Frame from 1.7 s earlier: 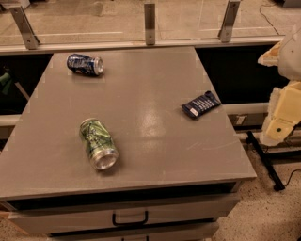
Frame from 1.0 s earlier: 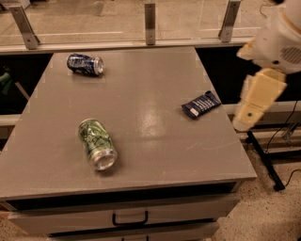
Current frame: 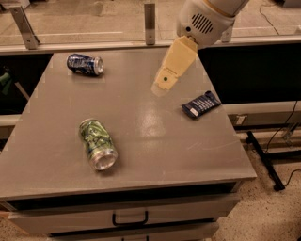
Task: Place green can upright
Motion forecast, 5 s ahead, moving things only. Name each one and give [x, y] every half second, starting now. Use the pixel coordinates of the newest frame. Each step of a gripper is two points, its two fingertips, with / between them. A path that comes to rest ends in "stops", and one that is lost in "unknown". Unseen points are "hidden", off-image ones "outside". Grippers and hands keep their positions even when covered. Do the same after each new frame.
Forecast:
green can: [98, 144] [98, 144] [98, 144] [98, 144] [98, 144] [98, 144] [97, 145] [99, 142] [103, 112] [105, 85] [103, 80]
robot gripper with yellow fingers: [159, 93]/[182, 40] [127, 101]/[160, 51] [94, 112]/[140, 68] [74, 125]/[138, 92] [58, 137]/[131, 108] [54, 145]/[122, 118] [66, 144]/[111, 125] [76, 140]/[106, 126] [81, 109]/[109, 95] [83, 80]/[111, 66] [80, 77]/[108, 62]

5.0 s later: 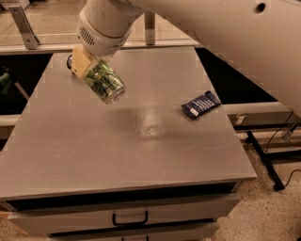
green can: [103, 80] [103, 79] [102, 78] [101, 77] [101, 78] [102, 80] [102, 83] [103, 85] [106, 91] [108, 93] [109, 94]
robot gripper with yellow fingers: [80, 77]/[108, 62] [81, 76]/[104, 61] [82, 75]/[101, 60] [83, 72]/[98, 57] [86, 73]/[101, 57] [89, 77]/[103, 60] [91, 81]/[101, 62] [93, 84]/[101, 64] [97, 90]/[104, 69] [105, 107]/[116, 71] [117, 101]/[136, 56]

